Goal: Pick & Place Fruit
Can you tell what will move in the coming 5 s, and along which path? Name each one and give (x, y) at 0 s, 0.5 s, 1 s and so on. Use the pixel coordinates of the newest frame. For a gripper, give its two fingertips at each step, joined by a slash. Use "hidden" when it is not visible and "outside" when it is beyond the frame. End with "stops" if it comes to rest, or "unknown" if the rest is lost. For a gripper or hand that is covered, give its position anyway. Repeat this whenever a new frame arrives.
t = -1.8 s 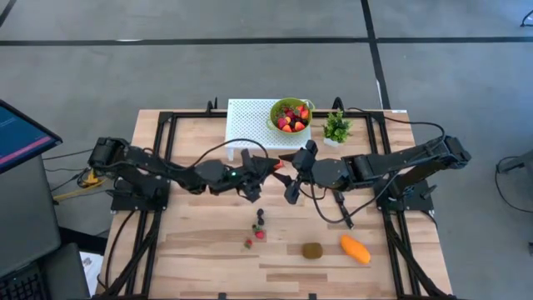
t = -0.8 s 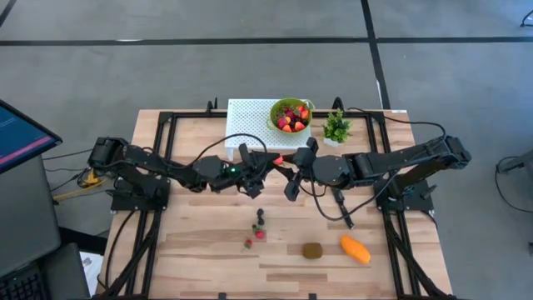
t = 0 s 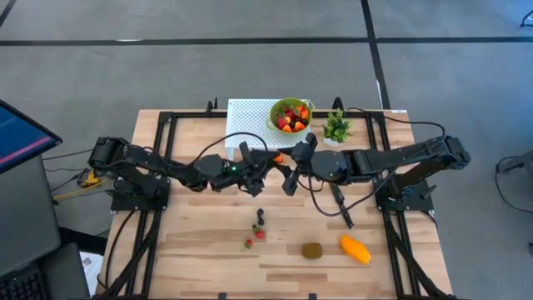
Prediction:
large red strawberry: (277, 157) (277, 157) (278, 156) (282, 141) (290, 121) (299, 108) stops
robot's left gripper: (281, 156)/(282, 161) (281, 156)/(282, 161) (281, 156)/(282, 161) (280, 154)/(283, 165) (277, 147)/(282, 161) (276, 144)/(282, 159) (276, 144)/(282, 158) (276, 144)/(282, 158) (275, 143)/(281, 159) (272, 151)/(280, 168) (275, 191)/(276, 210)
robot's right gripper: (272, 159)/(278, 147) (272, 157)/(278, 146) (272, 155)/(275, 149) (273, 147)/(277, 141) (284, 124)/(287, 120) (296, 112)/(300, 108) (297, 116)/(301, 112) (296, 117)/(302, 111) (285, 130)/(291, 123) (283, 170)/(285, 164) (289, 188)/(291, 183)

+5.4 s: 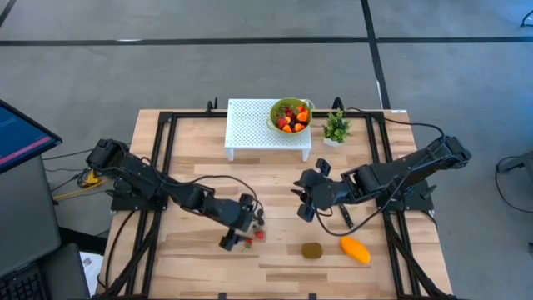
small leafy strawberry: (248, 243) (248, 243) (248, 243) hidden hidden hidden hidden hidden hidden hidden (263, 201)
robot's left gripper: (260, 223)/(253, 240) (247, 237)/(237, 251) (249, 243)/(239, 253) (254, 246)/(244, 250) (251, 244)/(242, 246) (253, 254)/(244, 256) (253, 252)/(245, 254) (251, 253)/(247, 254) (249, 253)/(249, 253) (257, 240)/(257, 240) (269, 190)/(269, 190)

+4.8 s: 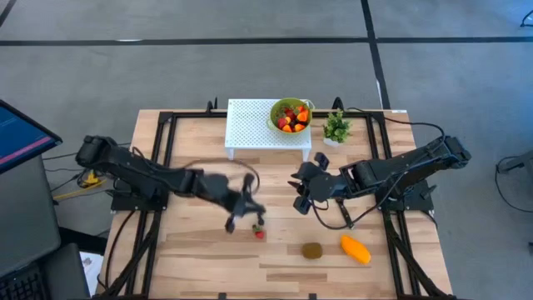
small leafy strawberry: (261, 212) (266, 183) (268, 173) (272, 169) (273, 165) (273, 165) (273, 167) (273, 167) (272, 167) (272, 166) (287, 145)
robot's left gripper: (265, 213)/(265, 213) (270, 174)/(270, 174) (270, 171)/(270, 171) (275, 166)/(275, 166) (274, 162)/(274, 162) (275, 163)/(275, 163) (275, 165)/(275, 165) (275, 165)/(275, 165) (275, 164)/(275, 168) (272, 146)/(274, 165) (264, 131)/(270, 150)
robot's right gripper: (289, 182)/(292, 176) (282, 181)/(285, 176) (274, 180)/(278, 170) (269, 179)/(274, 163) (266, 172)/(272, 156) (264, 172)/(267, 163) (264, 171)/(267, 164) (265, 169)/(266, 164) (265, 169)/(266, 164) (265, 169)/(266, 164) (280, 148)/(282, 144)

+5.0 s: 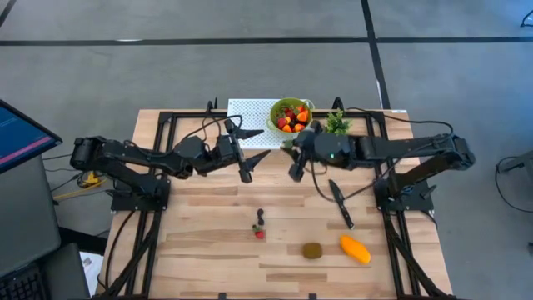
small leafy strawberry: (287, 145) (290, 132) (292, 118) (294, 111) stops
robot's left gripper: (264, 131)/(270, 150) (264, 131)/(270, 150) (264, 132)/(271, 151) (265, 132)/(271, 151) (265, 132)/(271, 151) (266, 136)/(271, 155) (268, 150)/(272, 169) (269, 173)/(269, 193) (262, 193)/(258, 210) (261, 204)/(255, 219) (262, 201)/(258, 215)
robot's right gripper: (280, 148)/(282, 144) (296, 116)/(299, 113) (290, 114)/(293, 111) (289, 114)/(294, 110) (288, 112)/(295, 107) (279, 124)/(284, 117) (281, 173)/(282, 165) (285, 198)/(285, 190) (283, 209)/(284, 201) (282, 202)/(283, 195) (282, 202)/(283, 194)

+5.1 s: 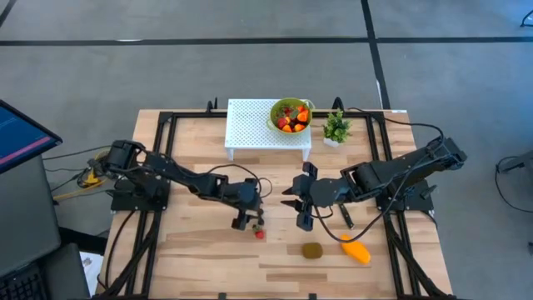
blackberry: (260, 212) (260, 212) (260, 212) (260, 212) (261, 205) (264, 190) (264, 181) (265, 175) stops
robot's left gripper: (262, 205)/(258, 218) (263, 207)/(258, 218) (263, 210)/(259, 220) (263, 212)/(260, 218) (264, 206)/(261, 212) (264, 176)/(264, 184) (264, 172)/(264, 178) (266, 171)/(267, 176) stops
robot's right gripper: (282, 202)/(283, 194) (282, 202)/(283, 194) (282, 201)/(283, 194) (282, 201)/(283, 194) (282, 201)/(283, 194) (281, 201)/(282, 194) (276, 194)/(277, 186) (268, 183)/(270, 173) (255, 184)/(259, 169) stops

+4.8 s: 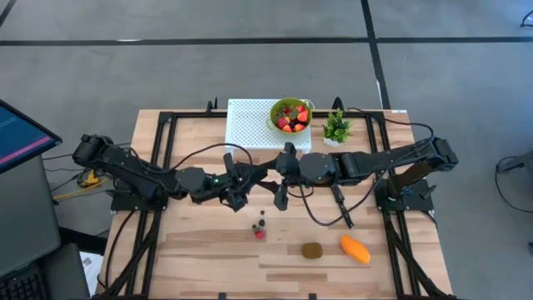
blackberry: (265, 173) (265, 173) (265, 173) (268, 158) (284, 124) (289, 117) (290, 118) (292, 119) stops
robot's left gripper: (266, 167)/(267, 172) (266, 168)/(267, 173) (266, 168)/(268, 175) (263, 157)/(268, 170) (260, 152)/(267, 167) (260, 152)/(267, 167) (260, 152)/(267, 167) (260, 152)/(267, 167) (263, 163)/(267, 178) (261, 202)/(256, 216) (255, 229)/(247, 241)
robot's right gripper: (255, 182)/(259, 167) (256, 176)/(258, 170) (256, 176)/(258, 169) (260, 165)/(262, 159) (281, 121)/(284, 116) (289, 111)/(293, 108) (289, 110)/(293, 107) (288, 112)/(294, 106) (279, 129)/(287, 121) (284, 173)/(287, 166) (285, 179)/(288, 172)

